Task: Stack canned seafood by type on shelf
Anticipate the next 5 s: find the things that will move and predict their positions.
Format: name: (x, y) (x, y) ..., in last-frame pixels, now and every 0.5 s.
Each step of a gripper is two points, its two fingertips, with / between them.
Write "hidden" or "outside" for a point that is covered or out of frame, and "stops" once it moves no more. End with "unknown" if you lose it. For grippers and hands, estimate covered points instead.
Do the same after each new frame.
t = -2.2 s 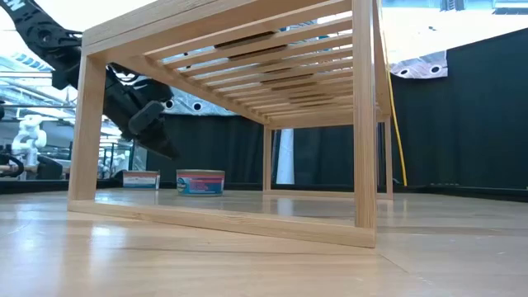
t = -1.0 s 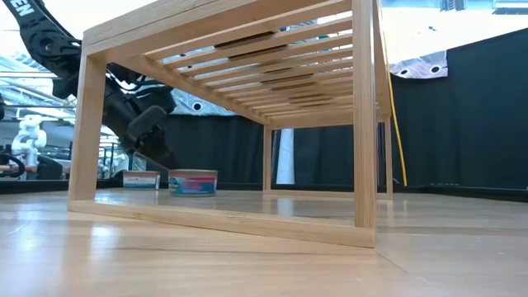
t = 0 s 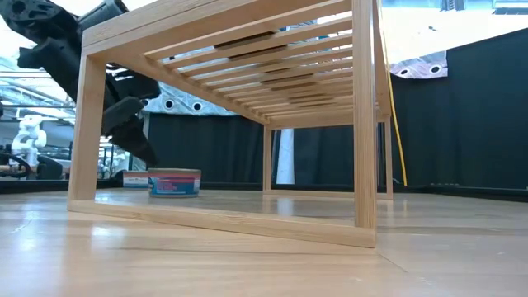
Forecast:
blue and pink seafood can: (175, 183) (173, 183) (166, 181) (149, 173) (142, 170) (144, 170) (145, 170) (145, 170) (145, 170) (145, 170) (141, 170)
left gripper: (153, 166)/(158, 163) (149, 169)/(154, 167) (141, 169)/(146, 167) (112, 167)/(117, 165) (105, 143)/(114, 139) (122, 115)/(135, 112) (128, 116)/(151, 107) (124, 124)/(153, 113) (124, 132)/(159, 122) (125, 143)/(164, 135) (121, 163)/(158, 155)

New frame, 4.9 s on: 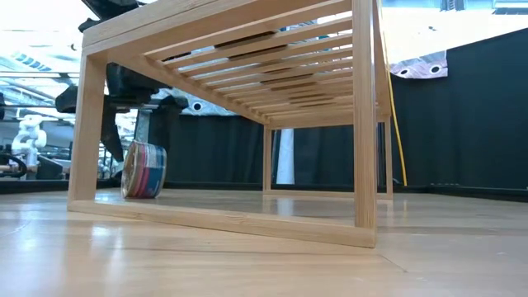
blue and pink seafood can: (144, 170) (129, 169) hidden hidden hidden hidden hidden hidden hidden hidden hidden
left gripper: (121, 162)/(160, 153) (120, 169)/(148, 163) outside outside outside outside outside outside outside outside outside

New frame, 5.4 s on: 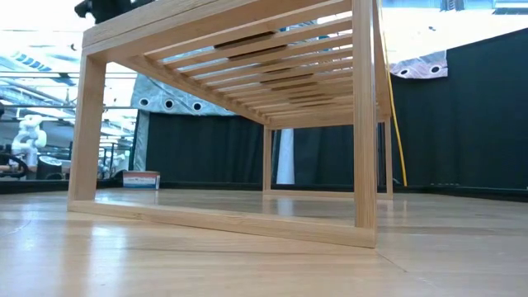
right gripper: outside outside outside (138, 165)/(142, 164) (137, 169)/(141, 168) (138, 171)/(142, 170) (135, 178)/(139, 176) (130, 172)/(134, 170) (138, 144)/(144, 142) (142, 138)/(152, 136) (138, 152)/(153, 149)

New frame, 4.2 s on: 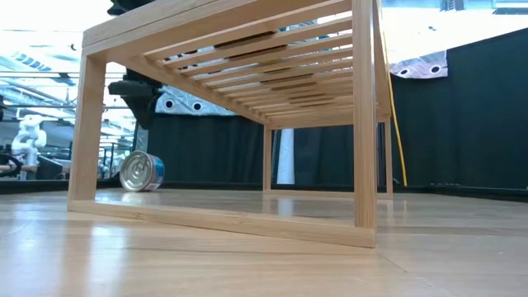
dark-bottomed seafood can: (246, 36) (246, 36) (246, 36) (246, 36) (246, 36) (246, 36) (246, 36) (218, 42) stops
right gripper: (144, 130)/(151, 128) (140, 144)/(152, 141) (136, 158)/(153, 154) (132, 172)/(154, 167) outside outside outside outside outside outside outside

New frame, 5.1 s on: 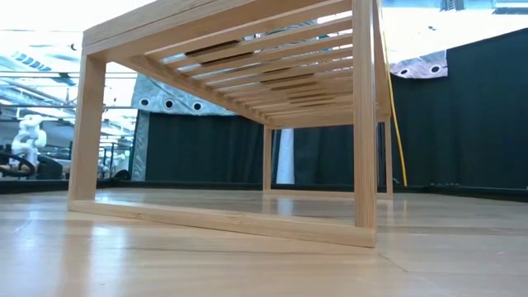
dark-bottomed seafood can: (218, 42) (218, 42) (218, 42) (218, 42) (218, 42) (218, 42) (218, 42) (218, 42) (218, 42) (225, 41) (231, 40)

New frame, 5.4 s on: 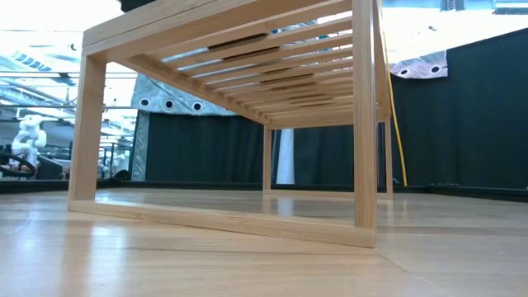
dark-bottomed seafood can: (242, 38) (252, 35) stops

